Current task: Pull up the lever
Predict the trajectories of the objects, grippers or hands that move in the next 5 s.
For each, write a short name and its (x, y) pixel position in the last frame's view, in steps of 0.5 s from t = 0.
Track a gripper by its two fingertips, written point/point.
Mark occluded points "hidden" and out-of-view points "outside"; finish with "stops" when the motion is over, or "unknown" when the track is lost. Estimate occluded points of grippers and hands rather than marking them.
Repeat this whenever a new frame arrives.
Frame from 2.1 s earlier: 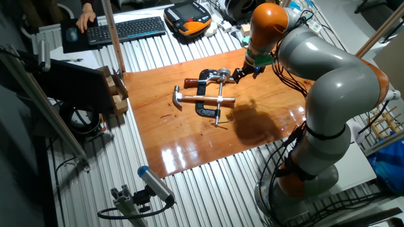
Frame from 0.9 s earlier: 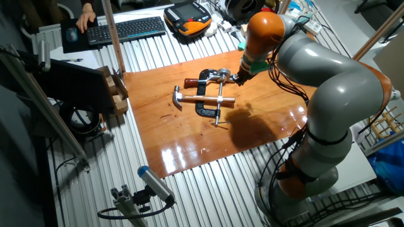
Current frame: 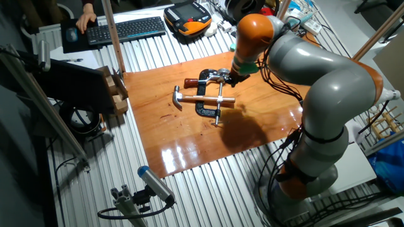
gripper: (232, 85)/(232, 85) (227, 85)/(227, 85) (226, 84)/(226, 84) (226, 84)/(226, 84) (226, 84)/(226, 84) (226, 84)/(226, 84) (222, 84)/(222, 84) (210, 84)/(210, 84) (203, 83)/(203, 83) stops

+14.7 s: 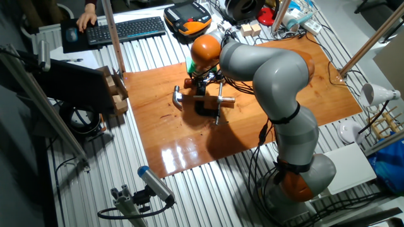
gripper: (195, 75)/(196, 83) (195, 76)/(196, 84) (196, 76)/(197, 85) (195, 77)/(197, 84) (196, 78)/(197, 83) (196, 75)/(197, 81) (197, 73)/(198, 79) (199, 74)/(200, 80) (199, 77)/(199, 77) (200, 71)/(201, 76) (198, 68)/(199, 79)

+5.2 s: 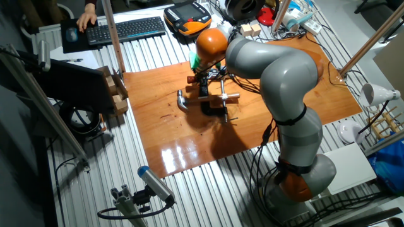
metal lever with red-brown handle: (202, 78) (202, 78) (202, 78) (202, 77) (203, 75) (205, 73) (207, 72) (208, 71) (210, 69) (211, 67) (212, 67)
gripper: (196, 70)/(198, 82) (195, 72)/(197, 84) (196, 75)/(197, 83) (196, 76)/(197, 82) (198, 73)/(199, 79) (200, 71)/(201, 76) (202, 69)/(204, 74) (205, 68)/(206, 73) (206, 67)/(208, 72) (208, 66)/(209, 71) (210, 65)/(211, 70)

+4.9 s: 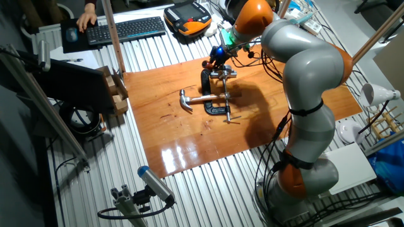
gripper: (209, 65)/(211, 70) (211, 64)/(212, 69) (213, 63)/(215, 68) (215, 62)/(217, 67) (216, 62)/(218, 67) (216, 62)/(218, 67) (217, 58)/(221, 69) (218, 59)/(222, 68) (218, 60)/(222, 68) (219, 62)/(221, 67) (221, 64)/(221, 64)

